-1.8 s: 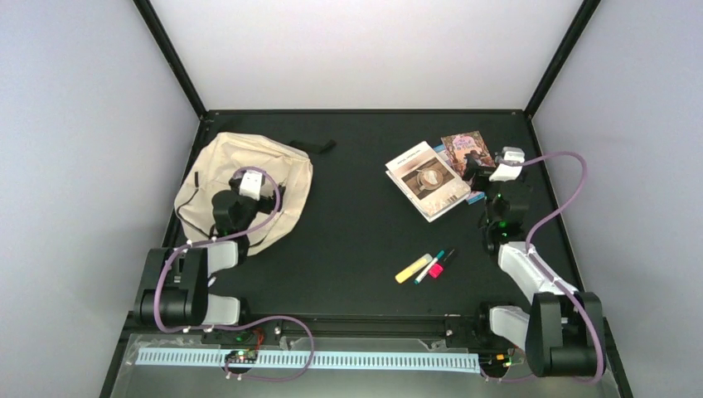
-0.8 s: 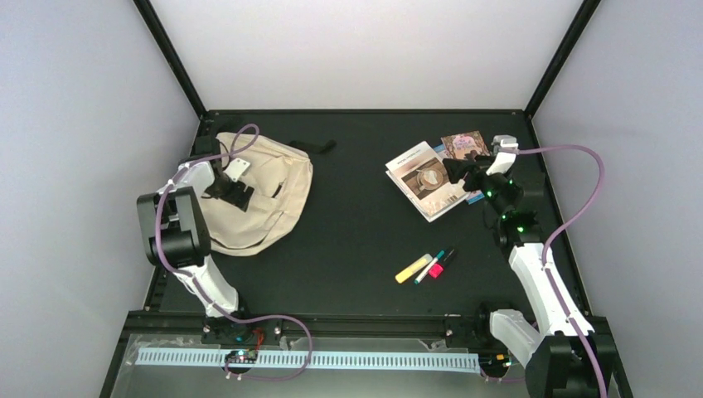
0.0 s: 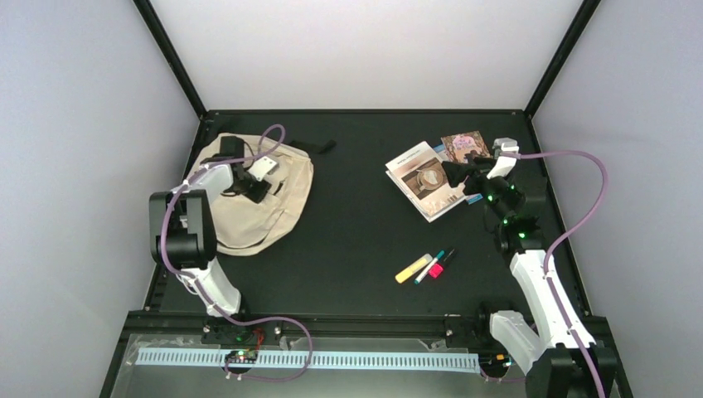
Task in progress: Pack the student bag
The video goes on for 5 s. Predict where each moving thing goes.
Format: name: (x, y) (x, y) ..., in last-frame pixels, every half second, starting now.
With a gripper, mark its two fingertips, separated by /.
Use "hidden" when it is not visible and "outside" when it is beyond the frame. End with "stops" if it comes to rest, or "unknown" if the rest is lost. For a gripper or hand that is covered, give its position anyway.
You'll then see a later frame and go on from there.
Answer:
cream backpack: (244, 192) (244, 192) (244, 192) (277, 203) (307, 219) (317, 232) (317, 232) (321, 226) (341, 200) stops
robot's left gripper: (265, 192)/(265, 192) (268, 167)/(289, 187) (268, 187)/(284, 205) (281, 194)/(282, 194) (332, 226)/(331, 242) (279, 165)/(296, 189) (260, 184)/(279, 194) (283, 188)/(283, 188) (301, 162)/(301, 162) (315, 157)/(315, 157) (315, 156)/(315, 156)
robot's right gripper: (445, 154)/(476, 152) (444, 155)/(475, 152) (443, 157)/(473, 154) (444, 156)/(473, 154) (433, 152)/(461, 148) (377, 170)/(402, 162) (355, 208)/(378, 203) (366, 202)/(366, 202) (389, 139)/(418, 130) (348, 153)/(358, 142) (318, 176)/(326, 167)

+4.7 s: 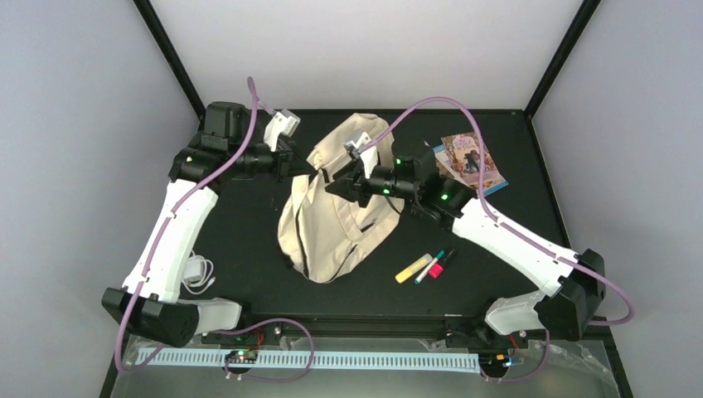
cream backpack: (341, 198) (337, 197) (337, 197) (337, 198) (332, 201) (331, 201) (333, 193) (325, 170) (312, 173) (305, 183) (300, 198)
robot's left gripper: (314, 157)/(314, 157) (316, 157)/(316, 157) (317, 158)/(317, 158) (320, 159)/(320, 159) (319, 157)/(323, 164) (324, 165)/(325, 165) (322, 149)/(322, 149) (311, 120)/(311, 120) (298, 119)/(298, 119) (275, 150)/(288, 162) (264, 144)/(283, 179)
robot's right gripper: (323, 178)/(330, 168) (316, 176)/(325, 166) (319, 167)/(319, 167) (315, 179)/(315, 179) (311, 200)/(311, 200) (316, 207)/(316, 207) (302, 222)/(302, 222) (316, 251)/(316, 251) (341, 251)/(341, 251) (352, 234)/(352, 234) (351, 239)/(351, 239)

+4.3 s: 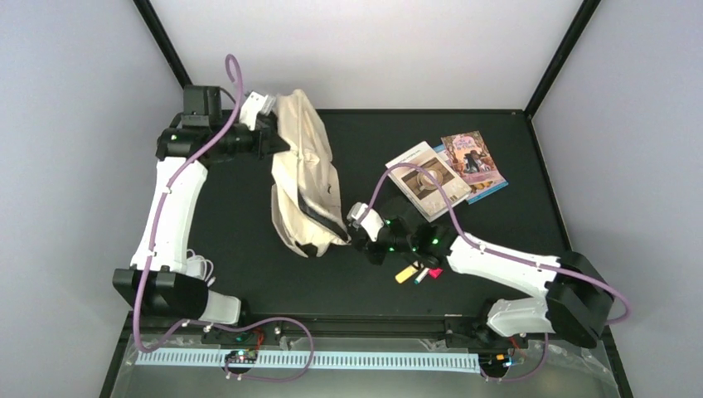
cream backpack: (306, 178) (302, 193) (297, 207) (291, 217) (290, 217) (296, 222) (305, 230) (315, 239) (323, 234) (329, 229) (334, 245)
robot's left gripper: (286, 133)/(288, 135) (267, 164)/(285, 192) (294, 179)/(301, 208) (316, 232)/(314, 264) (315, 226)/(317, 242) (320, 242)/(320, 242) (312, 240)/(312, 240) (307, 206)/(307, 206) (305, 203)/(305, 203) (307, 186)/(307, 186) (298, 230)/(299, 245)
robot's right gripper: (350, 239)/(350, 239) (352, 239)/(352, 239) (347, 239)/(347, 239) (346, 234)/(346, 234) (347, 235)/(347, 235) (349, 234)/(349, 234) (364, 204)/(364, 204) (355, 185)/(355, 185) (338, 172)/(338, 172) (369, 163)/(369, 163) (373, 211)/(373, 211)

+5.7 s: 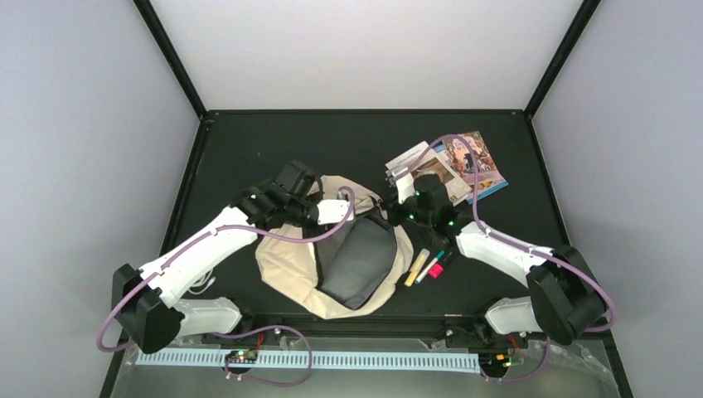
cream backpack: (335, 248) (333, 243) (335, 236) (318, 238) stops
white book with coffee photo: (427, 180) (427, 180) (427, 180) (427, 180) (427, 180) (426, 180) (424, 179) (420, 176) (420, 174) (440, 171) (443, 169)
robot's left gripper: (342, 224)/(342, 224) (346, 227)/(346, 227) (331, 203)/(331, 203) (312, 172)/(312, 172) (315, 162)/(315, 162) (317, 167)/(317, 167) (317, 168)/(317, 168) (317, 168)/(317, 168) (318, 169)/(318, 169) stops
robot's right gripper: (378, 196)/(378, 196) (366, 169)/(366, 169) (361, 162)/(365, 159) (428, 135)/(451, 139) (464, 182)/(479, 196) (453, 185)/(463, 200) (452, 185)/(457, 192) (453, 185)/(453, 185) (452, 178)/(452, 178) (465, 165)/(465, 165) (466, 155)/(466, 155)

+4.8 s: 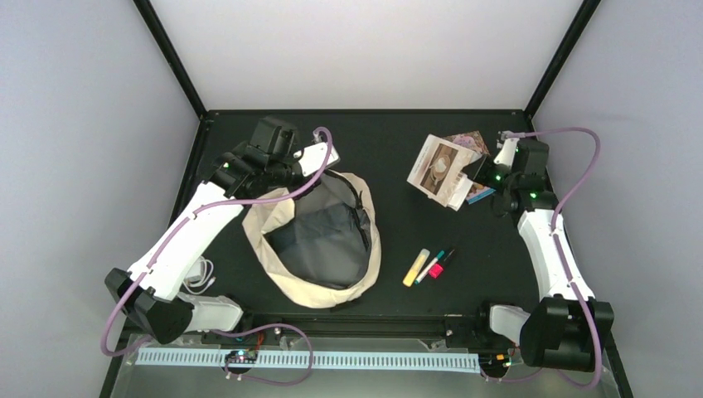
cream backpack: (315, 239) (316, 234) (318, 221) (324, 204) (324, 207) (324, 206) (324, 206) (324, 207) (325, 209) (329, 206) (333, 204)
white book with coffee photo: (444, 171) (439, 169) (433, 176) (426, 183) (403, 178) (368, 196) (366, 216) (367, 218) (367, 221) (364, 206) (361, 191)
robot's left gripper: (321, 170)/(321, 170) (323, 169)/(323, 169) (313, 134)/(313, 134) (324, 132)/(324, 132) (338, 146)/(338, 146) (335, 142)/(335, 142) (334, 137)/(334, 137) (338, 144)/(338, 144) stops
robot's right gripper: (466, 161)/(466, 161) (464, 153)/(464, 153) (464, 142)/(464, 142) (448, 141)/(448, 141) (420, 134)/(420, 134) (384, 146)/(384, 146) (376, 167)/(385, 172) (385, 179)/(413, 181) (379, 196)/(390, 201) (382, 194)/(389, 198) (393, 187)/(398, 195)

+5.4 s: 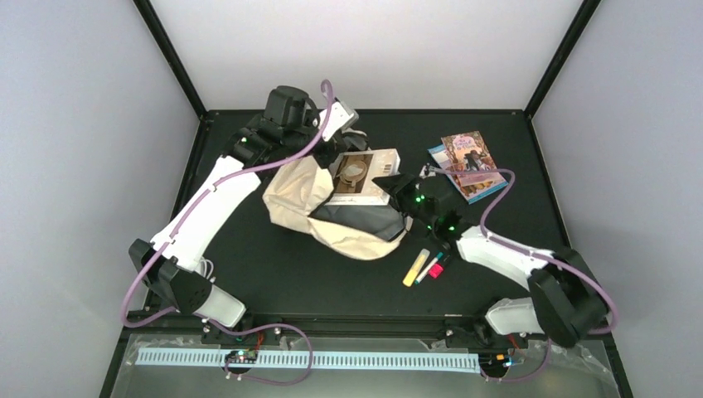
white book with coffee photo: (358, 177) (346, 194) (342, 200) (344, 206) stops
pink illustrated book: (470, 158) (470, 158) (470, 158) (470, 158) (467, 158) (459, 158) (443, 156) stops
robot's left gripper: (352, 138)/(352, 138) (352, 131)/(352, 131) (319, 129)/(319, 129) (326, 145)/(326, 145) (327, 154)/(327, 154) (328, 153)/(328, 153) (328, 153)/(328, 153) (324, 153)/(324, 153) stops
robot's right gripper: (381, 175)/(384, 184) (339, 169)/(352, 185) (383, 141)/(412, 148) (460, 132)/(486, 143) (470, 150)/(495, 160) (474, 157)/(481, 160) (456, 170)/(456, 170) (450, 182)/(450, 182) (445, 190)/(451, 192) (451, 156)/(470, 163) (443, 152)/(459, 162)

